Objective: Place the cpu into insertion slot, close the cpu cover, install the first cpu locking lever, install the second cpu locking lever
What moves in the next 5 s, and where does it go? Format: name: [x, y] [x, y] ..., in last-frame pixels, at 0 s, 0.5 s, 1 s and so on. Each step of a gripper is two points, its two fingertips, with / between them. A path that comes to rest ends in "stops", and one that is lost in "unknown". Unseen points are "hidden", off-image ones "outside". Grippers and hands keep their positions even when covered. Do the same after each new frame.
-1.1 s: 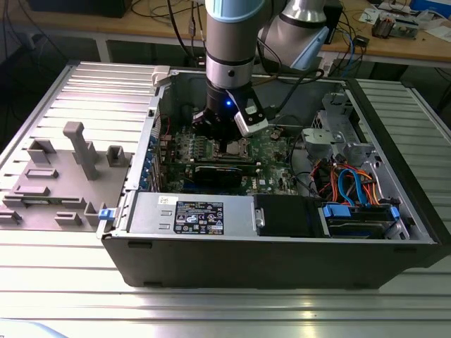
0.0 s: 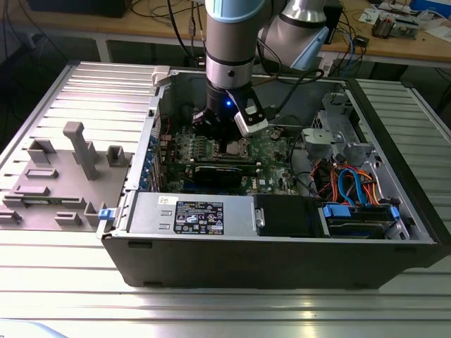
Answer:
gripper: [223, 151]/[223, 151] [223, 151]/[223, 151] [221, 151]/[221, 151] [221, 153]/[221, 153] [221, 154]/[220, 154] [220, 157]/[220, 157] [216, 157]/[216, 157] [216, 158]/[216, 158] stops

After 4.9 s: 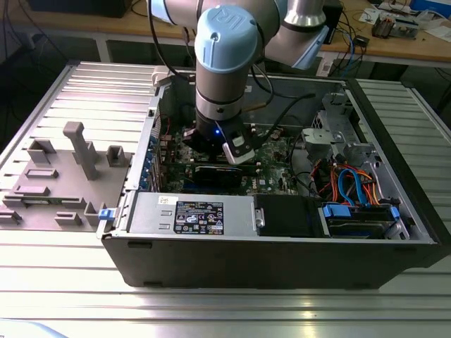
gripper: [213, 160]/[213, 160] [213, 160]/[213, 160] [213, 159]/[213, 159] [213, 158]/[213, 158] [213, 158]/[212, 158] [212, 158]/[212, 158] [211, 157]/[211, 157] [209, 156]/[209, 156] [208, 155]/[208, 155] [208, 154]/[208, 154] [208, 149]/[208, 149]

